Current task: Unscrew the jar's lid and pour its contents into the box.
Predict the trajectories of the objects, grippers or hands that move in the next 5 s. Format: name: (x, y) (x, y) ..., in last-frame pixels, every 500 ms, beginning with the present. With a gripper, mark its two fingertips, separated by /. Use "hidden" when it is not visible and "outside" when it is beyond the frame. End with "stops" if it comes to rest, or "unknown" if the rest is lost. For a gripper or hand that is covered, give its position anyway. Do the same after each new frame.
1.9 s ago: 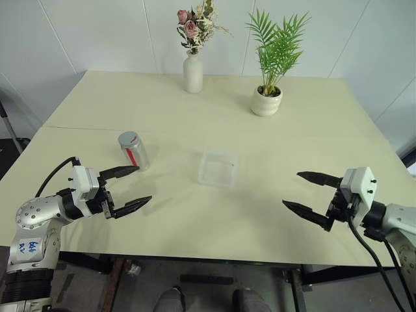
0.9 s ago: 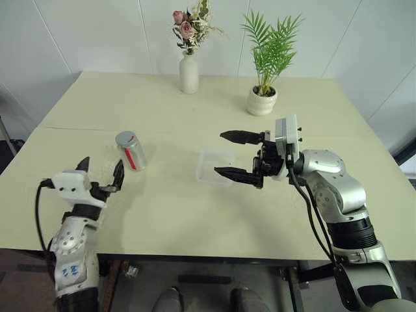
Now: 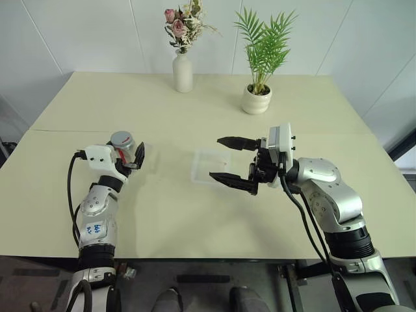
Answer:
silver jar with red stripe: (127, 153) (126, 153) (126, 153) (123, 153) (158, 158) (178, 166) (185, 165) (192, 165) (193, 165) (193, 170) (193, 182)
grey lid with red mark: (122, 139) (120, 139) (120, 139) (118, 139) (153, 142) (174, 147) (182, 147) (190, 147) (191, 146) (192, 151) (195, 163)
left gripper: (112, 140)/(143, 142) (112, 140)/(143, 142) (114, 138)/(142, 141) (114, 138)/(136, 141) (152, 141)/(172, 150) (174, 148)/(191, 161) (180, 147)/(196, 162) (187, 147)/(202, 163) (188, 147)/(203, 163) (190, 151)/(204, 169) (194, 162)/(205, 183)
right gripper: (216, 140)/(209, 174) (218, 138)/(209, 172) (217, 138)/(208, 171) (217, 138)/(207, 170) (217, 138)/(208, 169) (210, 137)/(200, 164) (201, 137)/(189, 159) (192, 137)/(178, 154) (188, 138)/(176, 152) (188, 143)/(177, 158) (188, 154)/(181, 174)

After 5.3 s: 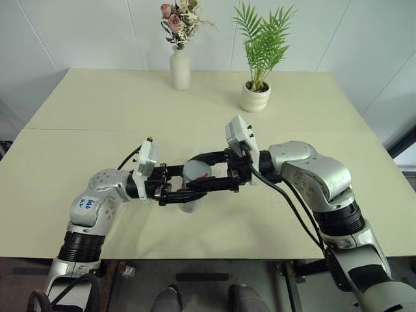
silver jar with red stripe: (192, 191) (196, 198) (198, 204) (198, 208) (198, 201) (196, 190) stops
grey lid with red mark: (197, 172) (199, 178) (199, 185) (198, 190) (199, 184) (195, 172) stops
left gripper: (198, 170)/(207, 193) (200, 175)/(210, 201) (200, 181)/(210, 209) (199, 185)/(209, 214) (200, 179)/(211, 205) (196, 170)/(209, 191) stops
right gripper: (187, 161)/(185, 185) (186, 168)/(190, 194) (184, 175)/(192, 202) (174, 178)/(186, 211) (176, 166)/(186, 205) (201, 149)/(196, 184) (198, 152)/(187, 182) (192, 152)/(180, 180) (194, 152)/(183, 180) (215, 144)/(204, 170) (232, 139)/(223, 164)

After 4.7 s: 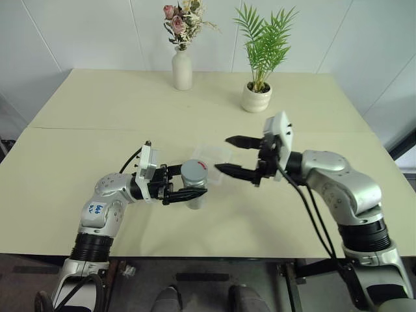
right gripper: (225, 140)/(214, 165) (237, 139)/(229, 162) (196, 157)/(187, 187) (189, 152)/(180, 181) (200, 151)/(191, 180) (227, 147)/(218, 172) (213, 151)/(208, 179) (198, 155)/(191, 184) (196, 153)/(189, 181) (198, 151)/(191, 179) (202, 151)/(196, 179)

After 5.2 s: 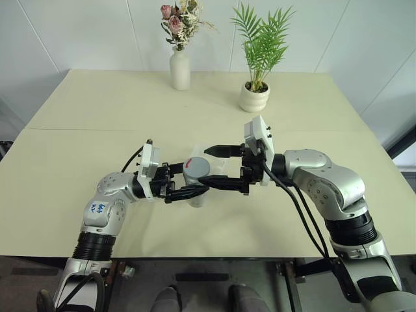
right gripper: (203, 151)/(198, 179) (215, 148)/(208, 174) (217, 153)/(212, 179) (203, 156)/(198, 182) (198, 153)/(192, 179) (193, 150)/(189, 175) (191, 146)/(187, 168) (193, 144)/(190, 166) (190, 152)/(186, 180) (190, 156)/(186, 184) (188, 159)/(185, 179)

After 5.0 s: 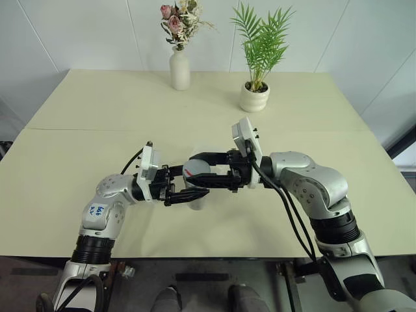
silver jar with red stripe: (196, 189) (195, 191) (195, 196) (196, 197) (198, 190) (199, 183) (195, 179) (184, 171) (167, 159) (173, 145) (184, 136)
grey lid with red mark: (196, 170) (200, 162) (206, 154) (222, 151) (280, 153) (295, 174) (286, 181) (281, 182) stops
left gripper: (197, 169)/(210, 191) (197, 172)/(208, 194) (198, 178)/(208, 200) (199, 180)/(208, 203) (201, 172)/(211, 196) (201, 165)/(212, 189) (197, 161)/(210, 184) (185, 154)/(199, 175) (166, 143)/(181, 162) (173, 132)/(177, 152) (187, 126)/(179, 147)
right gripper: (188, 159)/(185, 179) (192, 150)/(189, 171) (197, 142)/(195, 165) (214, 139)/(211, 161) (276, 142)/(267, 158) (294, 166)/(283, 175) (294, 162)/(279, 174) (280, 148)/(265, 167) (231, 152)/(225, 175) (241, 153)/(232, 174) (246, 151)/(235, 172)

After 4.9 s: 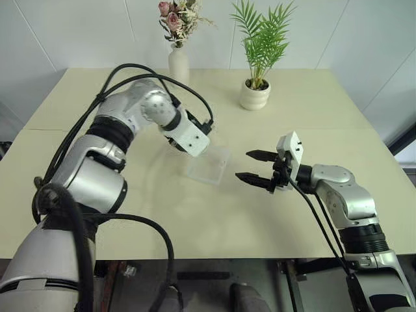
silver jar with red stripe: (180, 136) (200, 133) (196, 129) (184, 142) (150, 139) (115, 136) (112, 149) (112, 158) (107, 160) (105, 160) (102, 162)
grey lid with red mark: (282, 183) (282, 181) (282, 180) (279, 179) (276, 178) stops
clear plastic box: (208, 164) (206, 162) (205, 161) (203, 161) (202, 161) stops
left gripper: (182, 126)/(176, 148) (207, 127)/(192, 144) (202, 123)/(184, 140) (192, 133)/(183, 158) (147, 128)/(156, 142) (102, 123)/(128, 127) (98, 135)/(126, 140) (99, 144)/(127, 150) (90, 131)/(119, 147) (108, 133)/(130, 161) (139, 164)/(148, 196)
right gripper: (246, 153)/(235, 174) (246, 142)/(233, 161) (244, 138)/(231, 157) (243, 139)/(231, 157) (240, 142)/(228, 161) (237, 144)/(225, 164) (233, 147)/(223, 169) (233, 148)/(223, 170) (235, 149)/(226, 172) (249, 157)/(241, 184) (263, 168)/(257, 201)

